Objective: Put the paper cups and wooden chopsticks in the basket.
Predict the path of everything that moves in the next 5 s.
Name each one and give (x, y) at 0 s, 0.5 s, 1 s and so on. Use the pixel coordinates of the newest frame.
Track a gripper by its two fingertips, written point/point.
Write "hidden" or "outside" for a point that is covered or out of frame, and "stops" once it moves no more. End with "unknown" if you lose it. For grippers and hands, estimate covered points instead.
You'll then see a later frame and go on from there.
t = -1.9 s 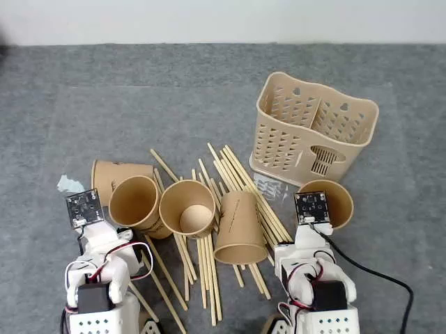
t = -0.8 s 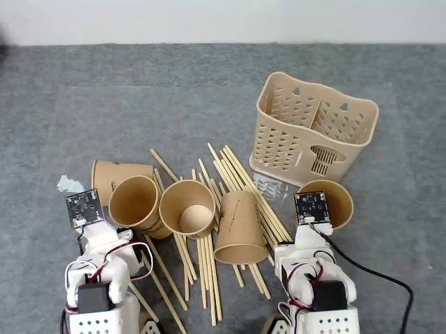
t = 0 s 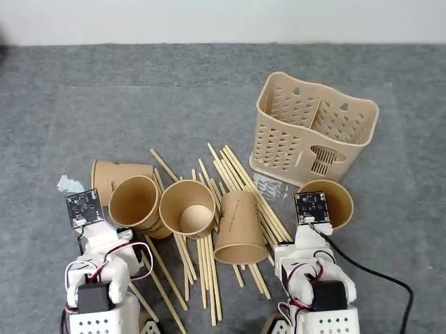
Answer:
brown paper cup: (240, 228) (240, 228) (240, 228) (240, 228) (240, 228) (239, 227) (239, 225) (237, 225) (259, 189) (307, 141) (327, 127)
right gripper: (301, 238)/(307, 238) (301, 238)/(307, 238) (298, 238)/(304, 238) (281, 238)/(288, 236) (263, 238)/(272, 233) (257, 236)/(270, 226) (250, 235)/(268, 219) (248, 233)/(263, 220) (279, 194)/(288, 186) (330, 163)/(343, 151) (350, 147)/(363, 138)

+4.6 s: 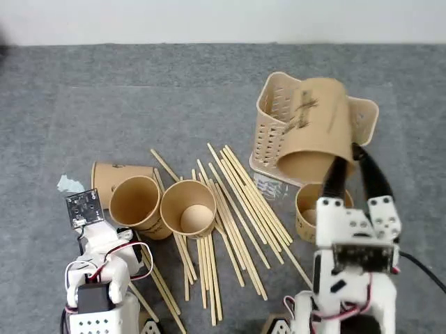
brown paper cup: (317, 131) (329, 126) (341, 121) (353, 116) (345, 115) (341, 123) (339, 128) stops
brown paper cup: (323, 211) (323, 211) (323, 211) (323, 211) (323, 211) (323, 211) (323, 211) (323, 211) (323, 211) (324, 207) (327, 197)
right gripper: (341, 157)/(355, 145) (352, 145)/(364, 137) (364, 132)/(374, 128) (375, 120)/(383, 120) (364, 117)/(371, 118) (362, 119)/(377, 120) (356, 134)/(375, 136) (343, 171)/(362, 173) (331, 203)/(350, 205) (336, 209)/(348, 210) (346, 195)/(355, 197)

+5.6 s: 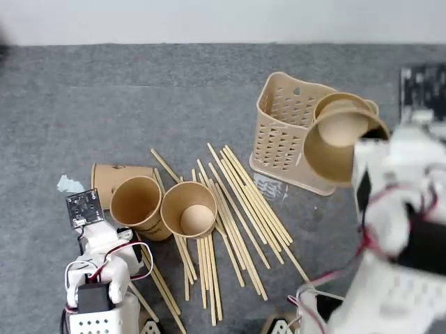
brown paper cup: (346, 144) (353, 118) (344, 119) (341, 124) stops
brown paper cup: (189, 209) (189, 209) (189, 209) (189, 209) (189, 209) (189, 209) (189, 211) (188, 219) (185, 232) (189, 229) (192, 227)
brown paper cup: (140, 207) (140, 207) (140, 207) (140, 207) (140, 207) (140, 207) (140, 207) (139, 207) (137, 206) (136, 216) (135, 215)
left gripper: (118, 231)/(124, 231) (118, 231)/(124, 231) (118, 231)/(124, 231) (118, 231)/(124, 231) (118, 231)/(124, 231) (118, 231)/(124, 231) (118, 231)/(124, 231) (118, 231)/(124, 231) (118, 231)/(124, 231) (100, 212)/(106, 211) (89, 196)/(95, 195)
right gripper: (373, 132)/(382, 130) (374, 120)/(382, 121) (369, 121)/(384, 122) (336, 134)/(352, 134) (249, 177)/(265, 170) (213, 201)/(229, 191) (203, 214)/(218, 204) (202, 220)/(216, 210) (203, 221)/(214, 212) (207, 218)/(214, 213) (209, 217)/(216, 212)

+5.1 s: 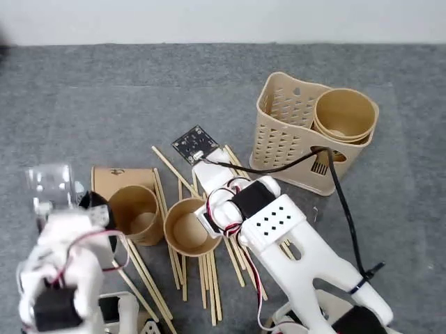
brown paper cup: (193, 227) (194, 227) (202, 219) (219, 198) (252, 167) (334, 108) (353, 97) (344, 110) (342, 120) stops
brown paper cup: (135, 214) (136, 215) (132, 214) (122, 210) (113, 198) (110, 165) (121, 161) (130, 152) (189, 109) (269, 86) (329, 84)
left gripper: (86, 193)/(93, 192) (101, 213)/(113, 212) (106, 216)/(137, 214) (98, 208)/(115, 207) (91, 197)/(95, 195) (88, 174)/(92, 172) (100, 170)/(104, 168) (106, 162)/(111, 160) (154, 116)/(160, 115) (232, 87)/(238, 86) (295, 79)/(301, 79)
right gripper: (210, 216)/(216, 212) (211, 217)/(217, 212) (219, 208)/(225, 203) (239, 184)/(245, 180) (273, 154)/(280, 150) (353, 102)/(361, 100) (376, 92)/(384, 90) (367, 104)/(380, 105) (384, 117)/(407, 121) (406, 142)/(429, 150) (414, 154)/(437, 165)

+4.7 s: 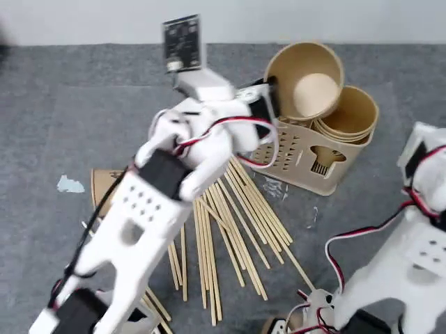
brown paper cup: (305, 83) (339, 90) (348, 112) (344, 116) stops
brown paper cup: (123, 192) (123, 192) (123, 192) (123, 192) (123, 192) (123, 192) (125, 191) (136, 188) (141, 174) (156, 135) (216, 89)
left gripper: (268, 81)/(275, 81) (306, 79)/(316, 79) (298, 81)/(332, 75) (215, 77)/(285, 57) (133, 125)/(196, 107) (94, 160)/(144, 148) (99, 187)/(143, 178) (121, 185)/(147, 181) (136, 168)/(146, 166) (162, 129)/(171, 128) (223, 80)/(233, 79)
right gripper: (415, 152)/(438, 163) (414, 155)/(436, 166) (414, 155)/(436, 166) (408, 156)/(431, 166) (386, 158)/(409, 163) (383, 160)/(406, 165) (383, 160)/(406, 165) (383, 160)/(406, 165) (392, 163)/(414, 169) (425, 177)/(445, 186) outside

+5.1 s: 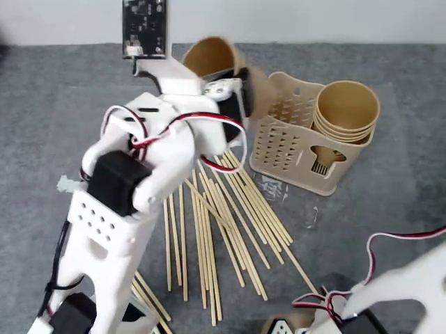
brown paper cup: (229, 80) (297, 72) (328, 78) (341, 92) (342, 94) (339, 93) (339, 93) (339, 93) (340, 100) (343, 108) (344, 115)
left gripper: (235, 70)/(245, 70) (305, 65)/(316, 65) (335, 70)/(345, 72) (354, 83)/(396, 102) (320, 58)/(354, 72) (273, 22)/(288, 28) (168, 48)/(176, 51) (136, 83)/(143, 83) (127, 105)/(134, 105) (119, 125)/(125, 125) (111, 141)/(118, 141)
right gripper: outside outside outside outside outside outside (404, 88)/(413, 86) (376, 60)/(385, 60) (363, 70)/(371, 70) (354, 91)/(362, 91) (348, 107)/(355, 107)

